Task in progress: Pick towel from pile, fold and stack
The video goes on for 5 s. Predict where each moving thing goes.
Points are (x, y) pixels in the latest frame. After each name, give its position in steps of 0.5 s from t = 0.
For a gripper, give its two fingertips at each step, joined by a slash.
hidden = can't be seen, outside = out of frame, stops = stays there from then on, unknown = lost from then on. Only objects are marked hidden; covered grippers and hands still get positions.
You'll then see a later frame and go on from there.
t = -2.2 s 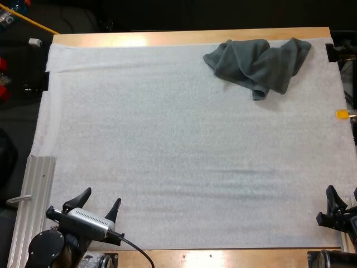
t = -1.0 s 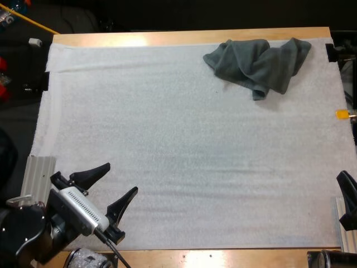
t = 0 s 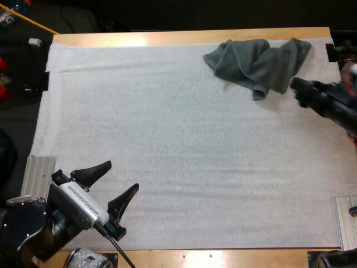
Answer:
dark gray towel: (244, 65) (244, 65) (244, 65) (244, 65) (270, 62) (286, 70) (266, 104) (234, 135) (223, 143) (211, 151) (207, 154)
robot's left gripper: (111, 168)/(135, 186) (111, 168)/(135, 186) (111, 168)/(135, 186) (111, 168)/(135, 186) (111, 168)/(135, 186) (111, 168)/(135, 186) (111, 168)/(135, 186) (112, 179)/(135, 196) stops
robot's right gripper: (291, 81)/(315, 78) (267, 82)/(288, 86) (257, 88)/(274, 95) (260, 83)/(263, 84) (276, 43)/(276, 43) (307, 26)/(308, 26) (287, 76)/(288, 76) (216, 132)/(217, 132) (204, 123)/(204, 123) (188, 98)/(208, 93) (205, 105)/(231, 95)

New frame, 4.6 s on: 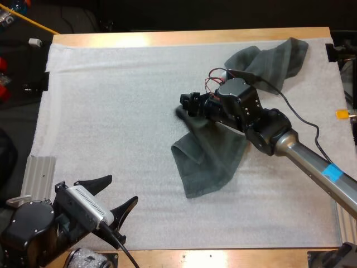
dark gray towel: (209, 153) (206, 154) (205, 155) (205, 155) (205, 155) (205, 154) (209, 155) (214, 154) (219, 154) (223, 153) (223, 153)
robot's left gripper: (112, 182)/(135, 198) (112, 182)/(135, 198) (112, 182)/(135, 198) (112, 182)/(135, 198) (112, 182)/(135, 198) (112, 182)/(135, 198) (120, 181)/(141, 202) (169, 186)/(182, 210) (196, 180)/(208, 200) (195, 181)/(207, 199) (193, 181)/(203, 195)
robot's right gripper: (184, 98)/(208, 91) (213, 107)/(240, 95) (261, 101)/(288, 94) (258, 130)/(280, 128) (236, 134)/(255, 134) (241, 135)/(246, 135) (262, 138)/(262, 138) (277, 168)/(278, 168) (279, 163)/(280, 163) stops

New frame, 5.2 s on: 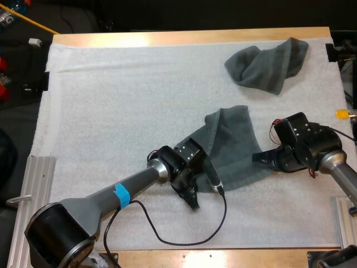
dark gray towel: (223, 152) (225, 151) (234, 152) (226, 167) (229, 180) (218, 164) (213, 148) (208, 132) stops
robot's left gripper: (194, 183)/(200, 191) (197, 180)/(198, 181) (193, 168)/(194, 169) (174, 165)/(174, 166) (175, 173)/(176, 174) (188, 146)/(188, 147) (180, 111)/(181, 111) (173, 96)/(175, 96) (162, 82)/(184, 89) (147, 92)/(170, 100) (141, 110)/(165, 120)
robot's right gripper: (279, 161)/(279, 161) (278, 157)/(279, 157) (290, 138)/(290, 138) (296, 145)/(297, 145) (300, 161)/(300, 161) (269, 132)/(270, 132) (259, 103)/(259, 104) (261, 85)/(262, 85) (242, 67)/(266, 74) (250, 87)/(273, 85) (250, 101)/(251, 101)

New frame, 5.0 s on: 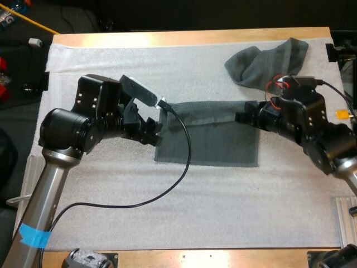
dark gray towel: (208, 133) (208, 133) (208, 133) (208, 133) (208, 133) (208, 128) (209, 123) stops
robot's left gripper: (141, 110)/(165, 120) (144, 122)/(166, 130) (144, 122)/(166, 130) (144, 122)/(166, 130) (144, 122)/(166, 130) (144, 122)/(166, 130) (144, 122)/(166, 130) (144, 121)/(167, 129) (142, 129)/(165, 136) (139, 137)/(162, 145) (128, 142)/(152, 151)
robot's right gripper: (250, 101)/(251, 101) (237, 107)/(237, 106) (227, 121)/(227, 121) (221, 121)/(221, 120) (218, 119)/(218, 119) (214, 89)/(214, 89) (213, 49)/(213, 49) (234, 74)/(234, 74) (244, 92)/(245, 92) (256, 124)/(256, 124) (275, 145)/(276, 145)

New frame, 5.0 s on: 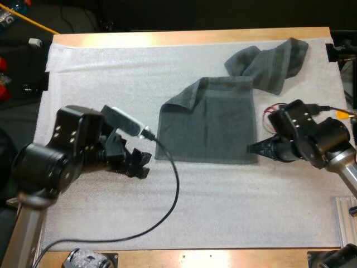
robot's left gripper: (128, 142)/(152, 151) (120, 158)/(144, 166) (121, 179)/(145, 185) (122, 177)/(145, 183) (130, 162)/(152, 170) (146, 150)/(168, 156) (158, 145)/(179, 154) (162, 149)/(181, 160) (167, 149)/(179, 157) (166, 151)/(179, 159) (172, 155)/(174, 156)
robot's right gripper: (275, 145)/(276, 145) (262, 155)/(274, 156) (252, 155)/(263, 159) (256, 157)/(259, 158) (259, 152)/(260, 152) (266, 157)/(266, 157) stops

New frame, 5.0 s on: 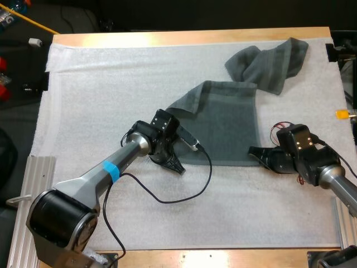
dark gray towel: (214, 126) (214, 126) (216, 137) (217, 174) (217, 168) (213, 162) (211, 160) stops
robot's left gripper: (172, 155)/(174, 156) (171, 148)/(172, 149) (162, 148)/(163, 148) (174, 191)/(175, 191) (173, 176)/(174, 177) (164, 157)/(165, 157) (169, 151)/(170, 151) (163, 138)/(179, 144) (150, 140)/(170, 146) (149, 164)/(169, 169) (148, 167)/(169, 171)
robot's right gripper: (266, 158)/(267, 158) (267, 154)/(267, 154) (278, 148)/(279, 148) (267, 191)/(267, 191) (260, 176)/(261, 176) (261, 153)/(262, 153) (262, 142)/(262, 142) (241, 127)/(258, 131) (255, 146)/(275, 141) (268, 158)/(288, 152) (268, 152)/(284, 150)

